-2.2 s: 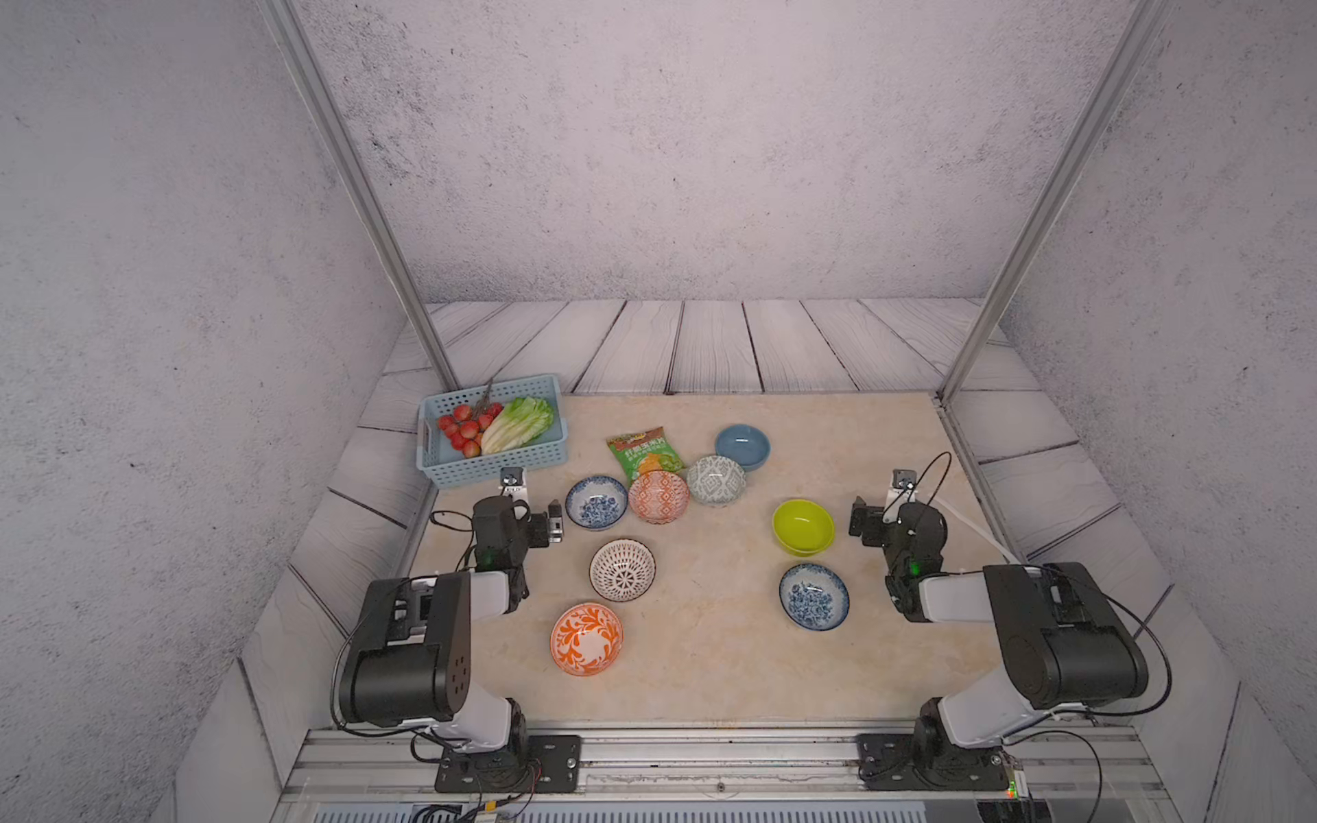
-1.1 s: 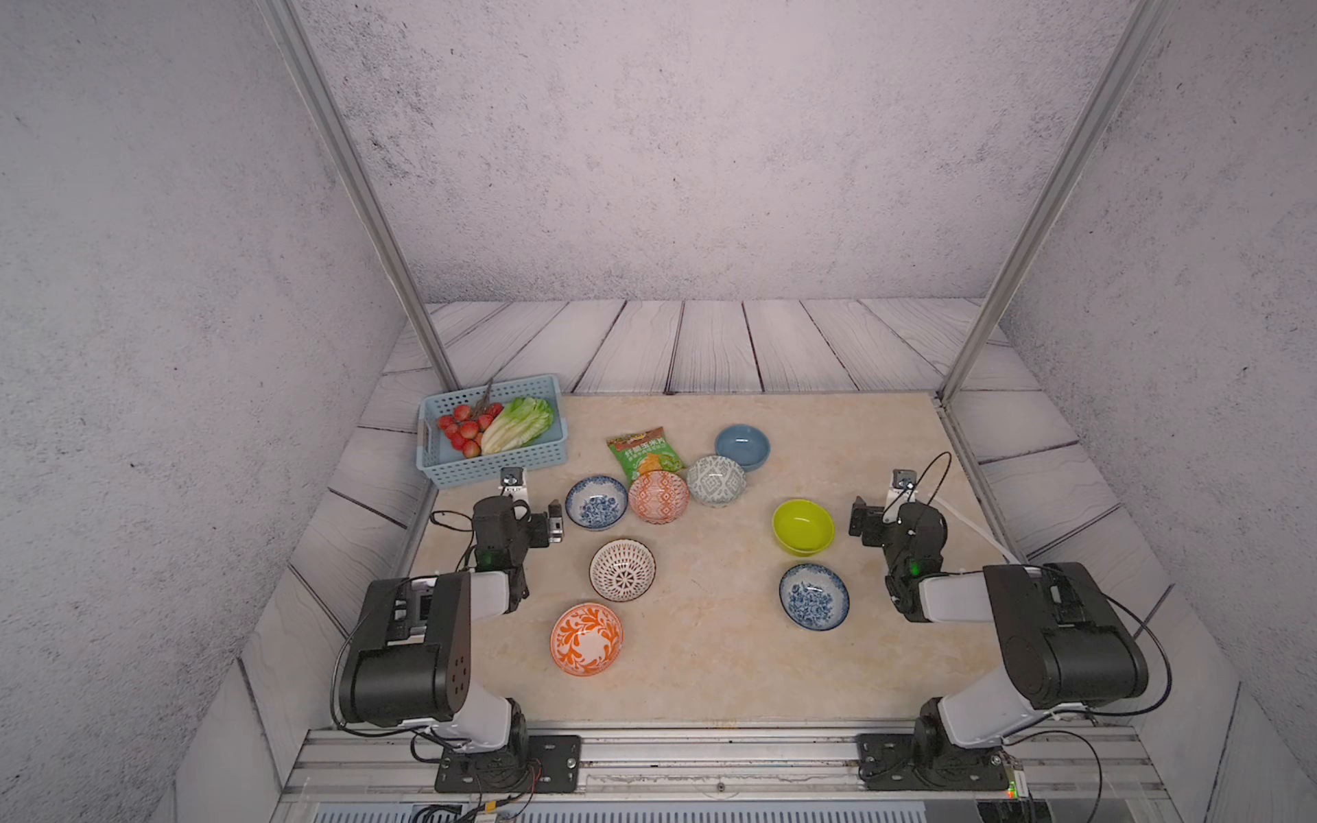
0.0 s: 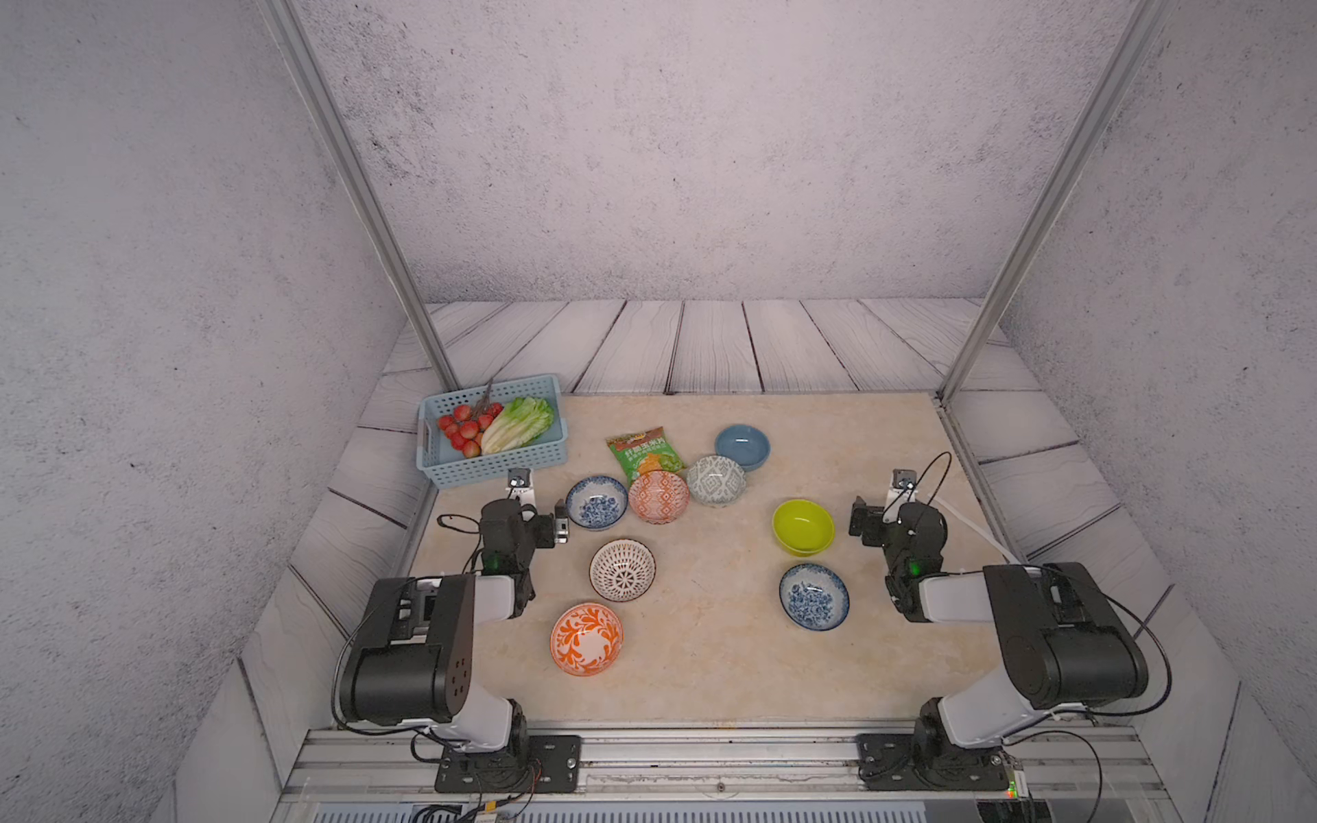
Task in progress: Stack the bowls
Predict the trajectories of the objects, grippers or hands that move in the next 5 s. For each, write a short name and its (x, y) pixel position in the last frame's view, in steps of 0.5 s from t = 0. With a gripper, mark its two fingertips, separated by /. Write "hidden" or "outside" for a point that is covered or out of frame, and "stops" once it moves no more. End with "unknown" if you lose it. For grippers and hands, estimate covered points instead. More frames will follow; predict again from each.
blue floral bowl: (813, 597) (813, 597) (813, 597) (813, 597) (813, 597) (813, 597) (813, 597) (811, 592) (790, 576) (764, 559) (739, 541)
robot's left gripper: (511, 502)/(561, 502) (500, 507)/(551, 503) (446, 490)/(499, 461) (473, 509)/(534, 488) (519, 549)/(573, 534) (548, 551)/(599, 541) stops
robot's right gripper: (858, 499)/(911, 503) (856, 498)/(908, 500) (885, 472)/(942, 484) (881, 523)/(928, 547) (864, 606)/(900, 632) (852, 608)/(885, 630) (837, 604)/(862, 618) (840, 600)/(842, 601) (832, 598)/(833, 599) (789, 577)/(791, 577) (765, 545)/(766, 545)

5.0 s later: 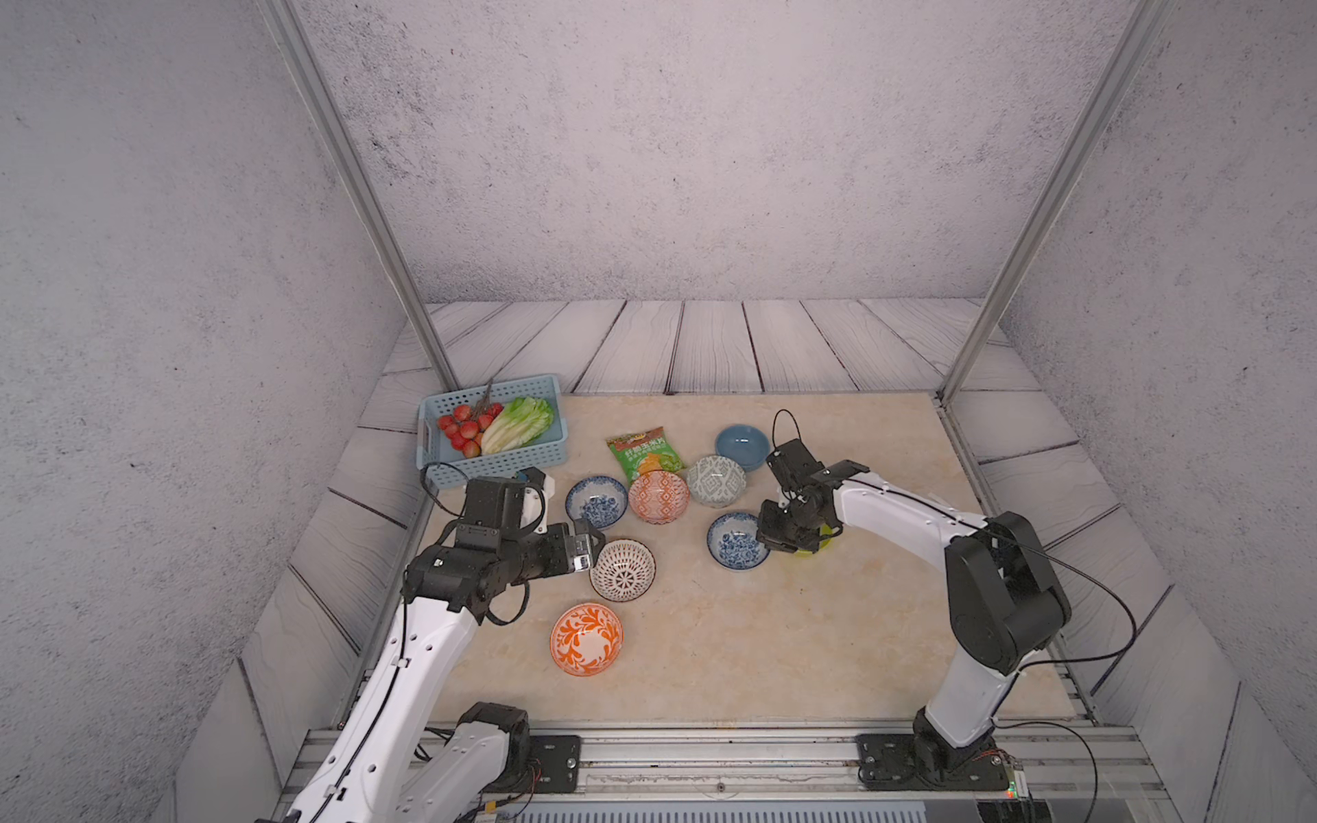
blue floral bowl: (739, 541) (750, 532) (766, 524) stops
blue floral bowl: (597, 502) (597, 502) (597, 502) (597, 502) (597, 502) (597, 502) (597, 502) (598, 501) (596, 492) (591, 480) (586, 467)
lime green bowl: (805, 527) (814, 523) (828, 515) stops
robot's left gripper: (555, 550)/(604, 540) (556, 551)/(605, 541) (555, 551)/(604, 541) (552, 551)/(602, 540) (533, 547)/(577, 528) (538, 522)/(568, 505) (552, 517)/(575, 505) (569, 517)/(579, 512) (573, 511)/(575, 510) (542, 498)/(544, 497) (556, 479)/(558, 478)
robot's right gripper: (765, 545)/(766, 545) (779, 536)/(780, 536) (790, 531)/(791, 531) (797, 528)/(801, 530) (785, 500)/(829, 519) (778, 532)/(822, 545) (775, 520)/(817, 533) stops

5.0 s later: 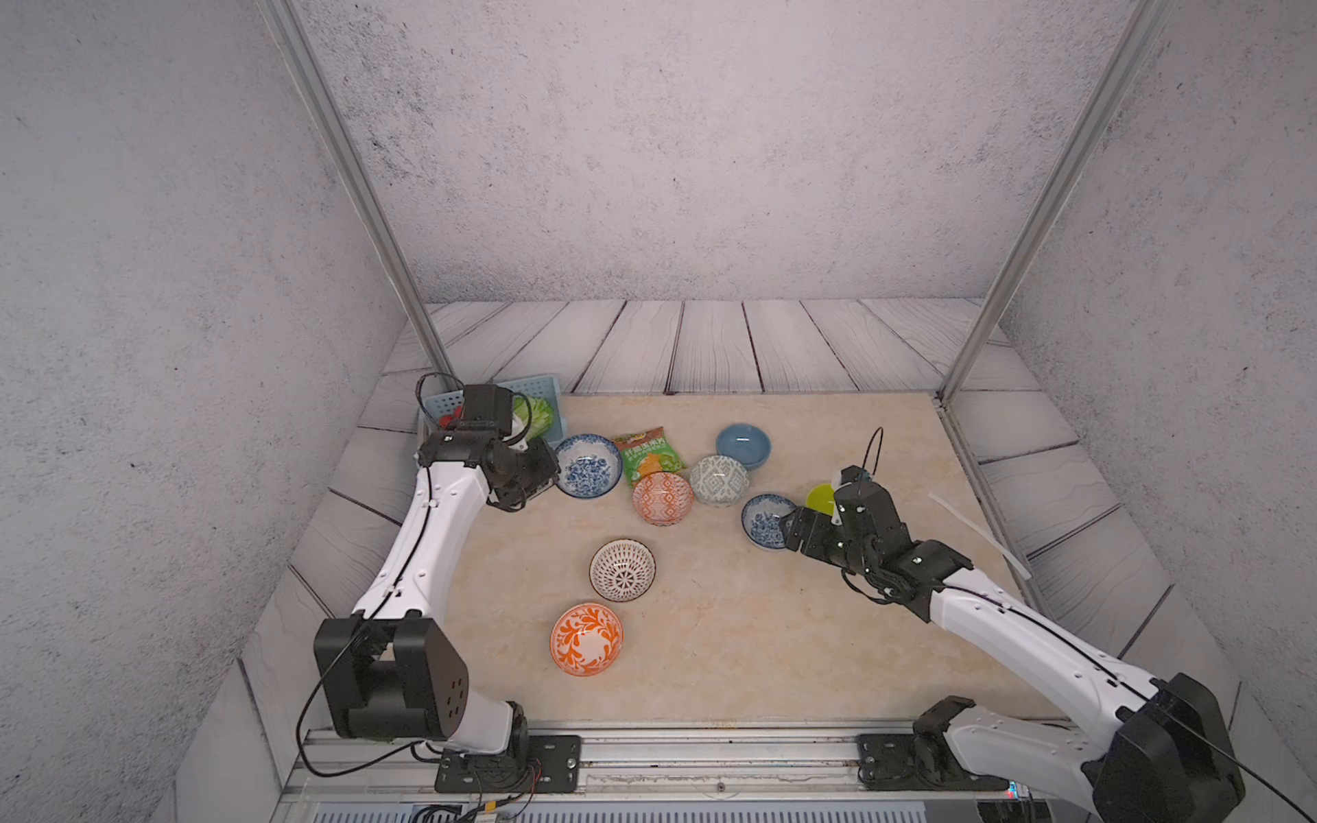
blue floral bowl: (586, 467) (673, 486) (759, 504) (776, 511) stops
robot's left gripper: (556, 479)/(558, 478) (668, 492)/(669, 491) (740, 510)/(741, 510) (745, 513)/(746, 513) (742, 517)/(743, 517) (744, 520)/(745, 519) (745, 521)/(750, 519) (734, 520)/(762, 510) (648, 504)/(682, 491) (579, 544)/(613, 530) (558, 567)/(595, 547)
robot's right gripper: (781, 521)/(823, 536) (831, 521)/(876, 545) (830, 536)/(874, 561) (830, 534)/(873, 559) (830, 534)/(872, 559) (829, 534)/(871, 559) (829, 535)/(872, 560) (829, 535)/(872, 560) (809, 536)/(852, 558) (763, 520)/(803, 534) (738, 493)/(778, 499)

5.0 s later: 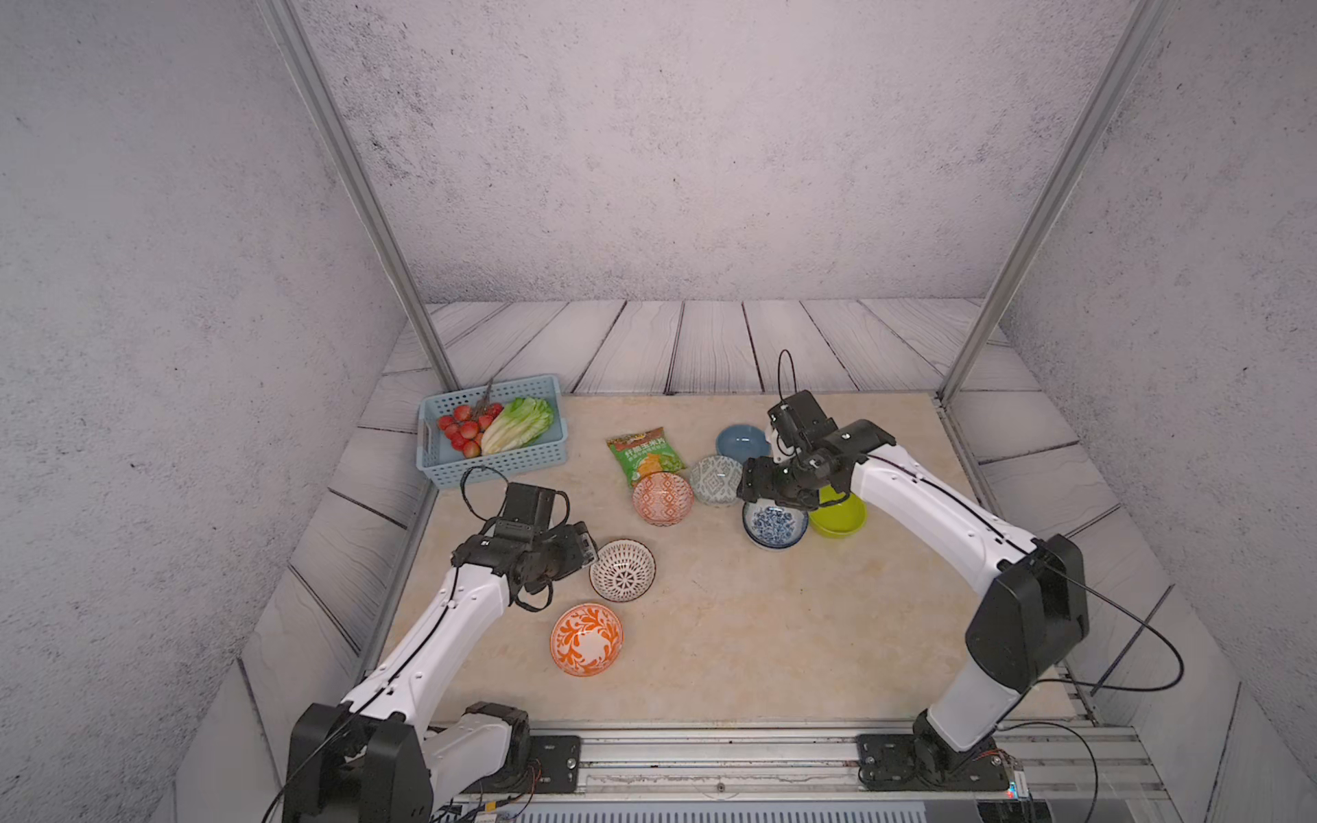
grey-green patterned bowl: (718, 479) (718, 479) (718, 479) (717, 479) (714, 476) (714, 469) (710, 471) (707, 496) (707, 515) (702, 522) (701, 524)
robot's left gripper: (558, 567)/(595, 547) (532, 578)/(575, 549) stops
robot's right gripper: (738, 493)/(778, 499) (742, 475)/(772, 478) (732, 472)/(757, 473) (732, 480)/(747, 481) (737, 482)/(742, 483) (737, 474)/(738, 474) (739, 456)/(740, 456) (727, 508)/(728, 508) (732, 513)/(733, 513) (726, 516)/(727, 516) (718, 516)/(724, 515)

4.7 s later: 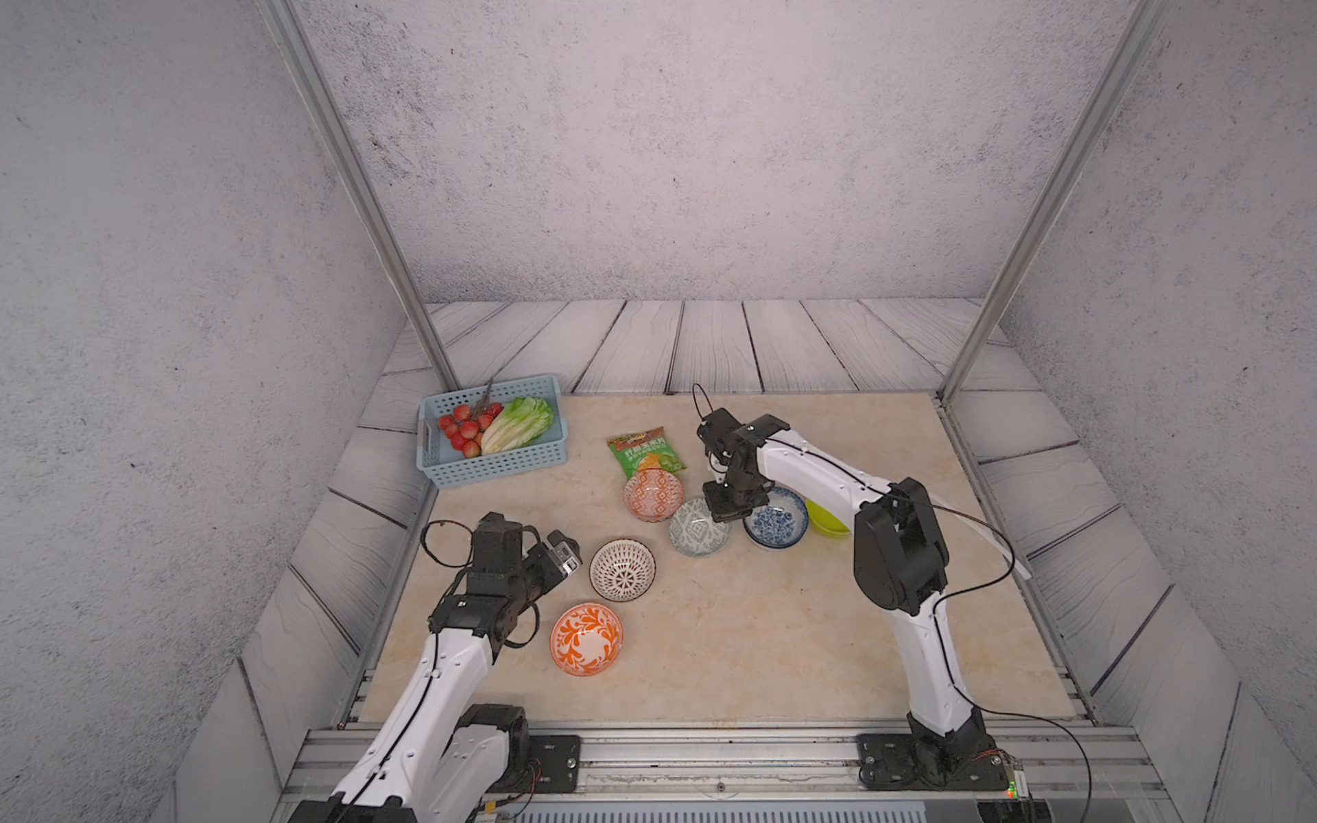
white bowl with brown lattice pattern: (621, 570) (621, 570) (621, 570) (621, 570) (621, 570) (621, 570) (621, 570) (621, 570) (621, 570) (626, 560) (641, 530)
robot's left gripper: (536, 577)/(575, 545) (536, 578)/(575, 545) (535, 578)/(575, 545) (536, 579)/(575, 546) (536, 579)/(575, 546) (536, 578)/(575, 545) (539, 582)/(577, 549) (558, 577)/(587, 555) (578, 573)/(600, 561) (598, 567)/(600, 566) (594, 558)/(596, 557)
robot's right gripper: (723, 519)/(724, 519) (713, 512)/(728, 508) (709, 509)/(727, 503) (666, 532)/(692, 522) (666, 534)/(691, 527) (681, 542)/(700, 536) (676, 526)/(701, 519) (736, 554)/(764, 547) (739, 547)/(767, 542) (741, 545)/(769, 541) (748, 537)/(803, 536)

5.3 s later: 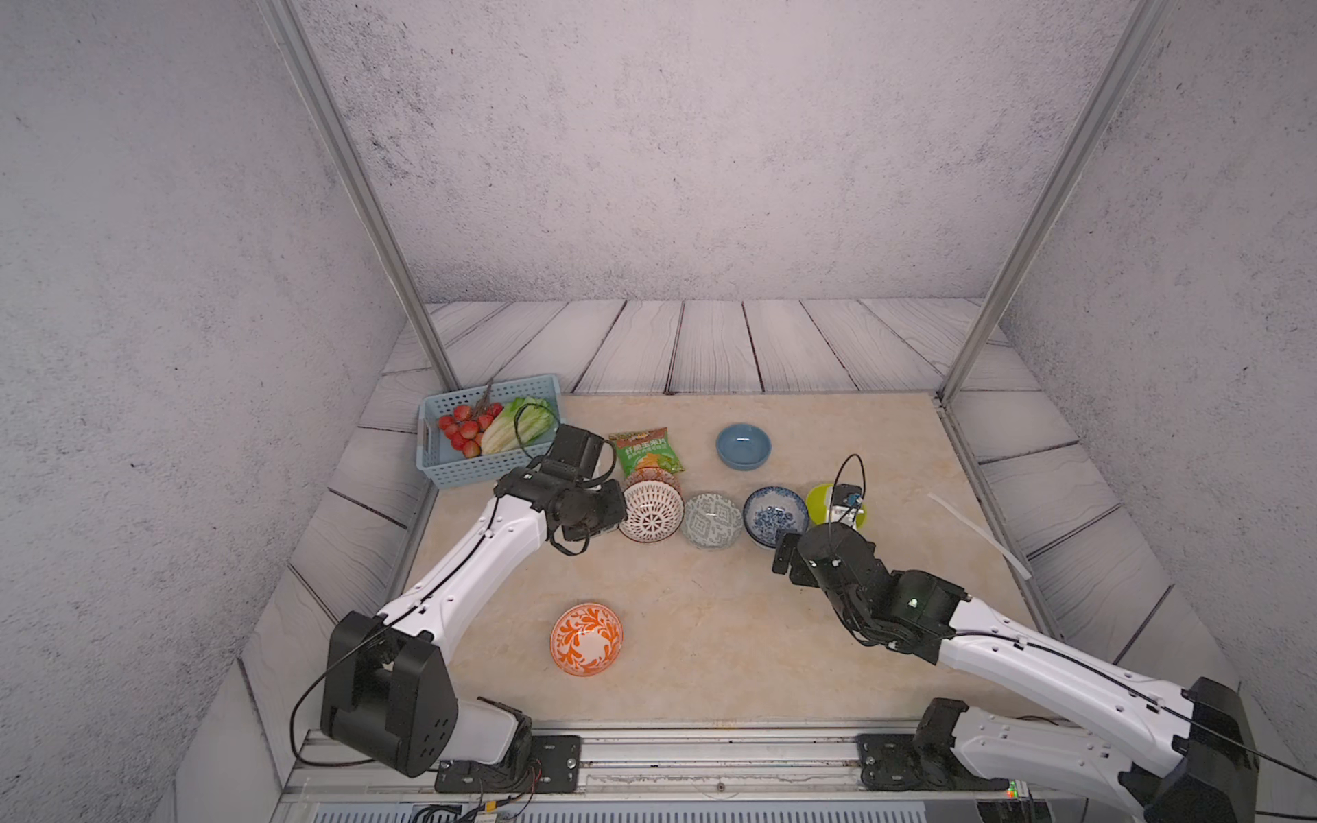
white bowl with brown lattice pattern: (650, 512) (678, 505) (706, 498) (707, 505) (707, 512) stops
robot's left gripper: (619, 518)/(621, 517) (670, 497)/(672, 497) (677, 503)/(679, 502) (680, 516)/(682, 515) (677, 519)/(679, 518) (682, 522)/(684, 521) (678, 524)/(697, 517) (656, 514)/(703, 497) (593, 500)/(643, 481) (595, 524)/(631, 512) (612, 515)/(638, 505)

